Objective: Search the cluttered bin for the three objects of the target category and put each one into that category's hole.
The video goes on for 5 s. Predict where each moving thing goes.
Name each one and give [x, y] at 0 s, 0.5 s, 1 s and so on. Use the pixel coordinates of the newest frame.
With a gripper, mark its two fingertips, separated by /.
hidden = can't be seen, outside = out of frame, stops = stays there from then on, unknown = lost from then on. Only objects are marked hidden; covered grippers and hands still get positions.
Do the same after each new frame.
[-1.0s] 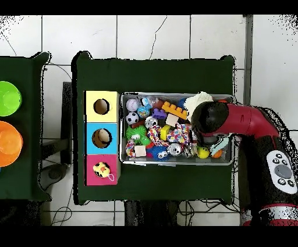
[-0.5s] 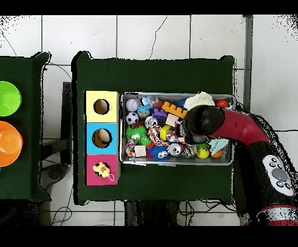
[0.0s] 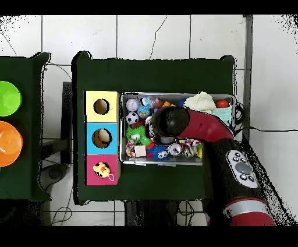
polka-dot cloth: [173, 135] [173, 135] [173, 135] [173, 135] [174, 134] [177, 132] [179, 130] [185, 128] [192, 127] [201, 130] [199, 134]
green spiky ball: [136, 135] hidden [136, 135] [136, 135] [138, 135] [141, 134] [145, 134] stops
wooden cube: [140, 151] [140, 151] hidden hidden hidden hidden hidden [146, 149] stops
yellow toy block: hidden hidden [165, 132] [166, 132] [168, 131] [172, 131] [175, 130] hidden hidden [180, 126] [180, 127]
robot gripper: [161, 127]/[161, 144] [141, 132]/[141, 149] [142, 139]/[142, 155] [149, 140]/[149, 156] [157, 141]/[157, 156] [163, 139]/[165, 153] [167, 135]/[170, 149] [179, 133]/[184, 147] [190, 134]/[194, 147] [201, 136]/[204, 149] [202, 138]/[204, 152]

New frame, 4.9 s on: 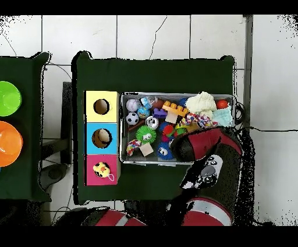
polka-dot cloth: [200, 133] [195, 138] [193, 140] stops
green spiky ball: [146, 135] [146, 135] [146, 135] [146, 135] [146, 135] [146, 135] [150, 137] [153, 139] stops
purple toy brick: [160, 114] [160, 114] [160, 114] [160, 114] [160, 114] [160, 114] [160, 114] [160, 112] [160, 112] [161, 114] [163, 122]
silver can: [152, 123] [152, 123] [152, 123] [152, 123] [152, 123] hidden hidden hidden hidden [156, 127] [156, 130]
robot gripper: [204, 139]/[206, 152] [197, 136]/[197, 151] [182, 133]/[182, 149] [168, 130]/[168, 146] [157, 127]/[157, 144] [151, 126]/[151, 142] [146, 124]/[146, 141] [140, 123]/[140, 140] [139, 123]/[139, 140] [138, 119]/[141, 134] [145, 112]/[150, 127]

